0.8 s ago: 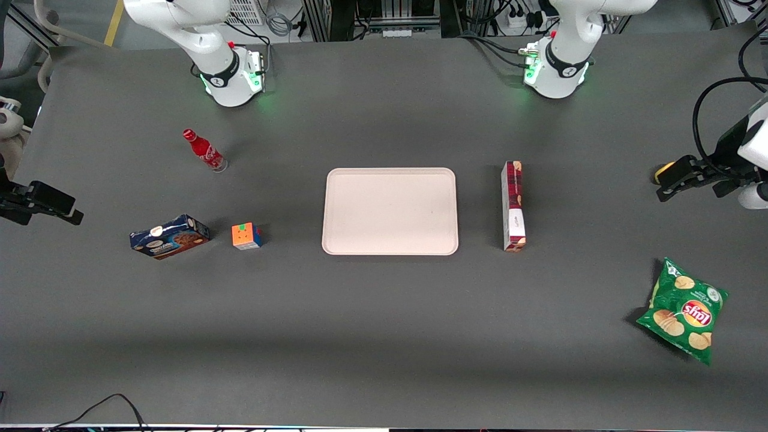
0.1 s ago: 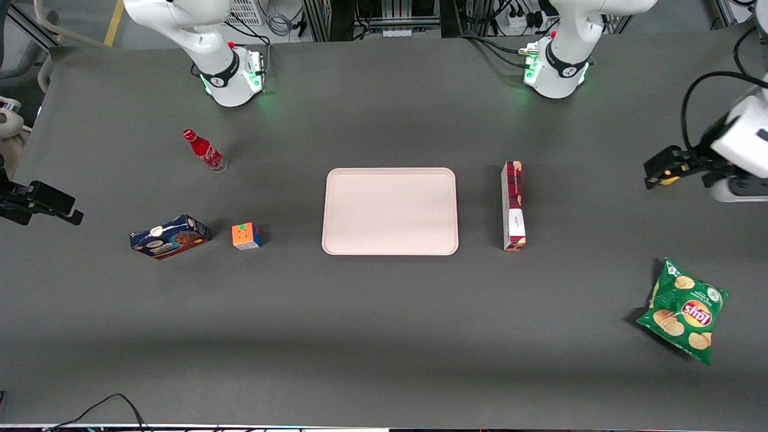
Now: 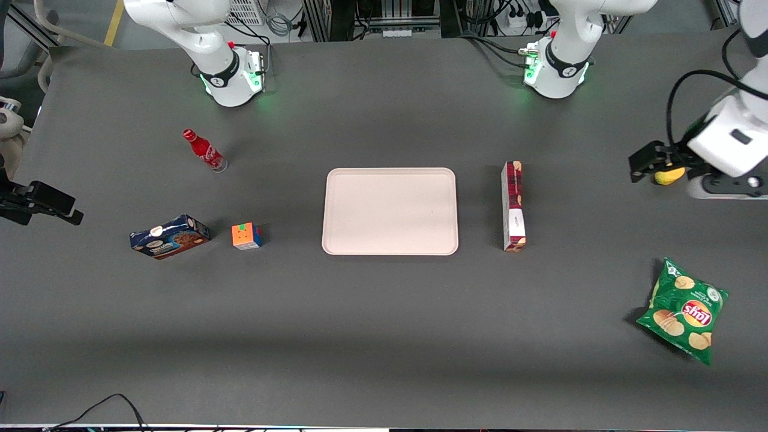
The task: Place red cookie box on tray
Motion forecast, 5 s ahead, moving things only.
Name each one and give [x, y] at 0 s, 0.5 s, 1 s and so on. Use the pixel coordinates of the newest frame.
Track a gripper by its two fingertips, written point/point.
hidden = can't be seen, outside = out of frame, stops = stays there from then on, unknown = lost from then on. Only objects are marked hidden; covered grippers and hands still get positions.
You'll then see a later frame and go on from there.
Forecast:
red cookie box: [514, 205] [514, 205] [514, 205] [514, 205] [514, 205] [514, 205] [514, 207] [525, 198] [478, 199] [443, 204] [439, 201]
gripper: [634, 178]/[687, 178] [589, 174]/[637, 176] [554, 181]/[594, 183] [521, 187]/[556, 187] [502, 196]/[534, 196] [499, 201]/[526, 201] [508, 207]/[514, 207] [519, 199]/[525, 199] [478, 182]/[484, 182] [438, 199]/[443, 199] [434, 197]/[439, 196]

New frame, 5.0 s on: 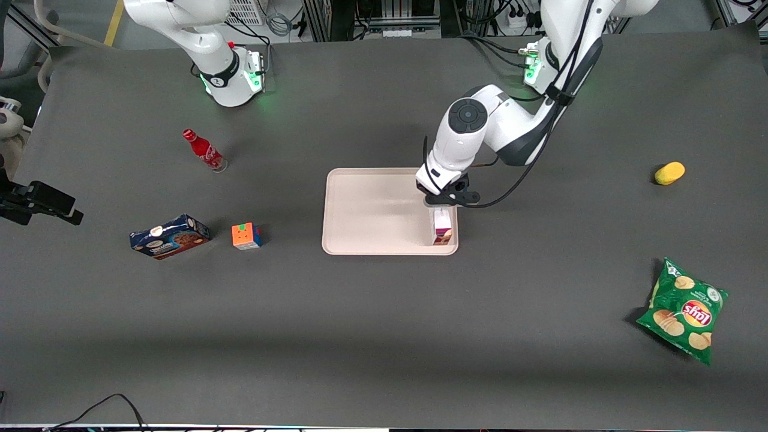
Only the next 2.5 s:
gripper: [434, 197]/[439, 197] [434, 203]/[439, 203] [436, 206]/[441, 206] [425, 211]/[453, 210] [476, 220]/[516, 214] [606, 213]/[656, 209]

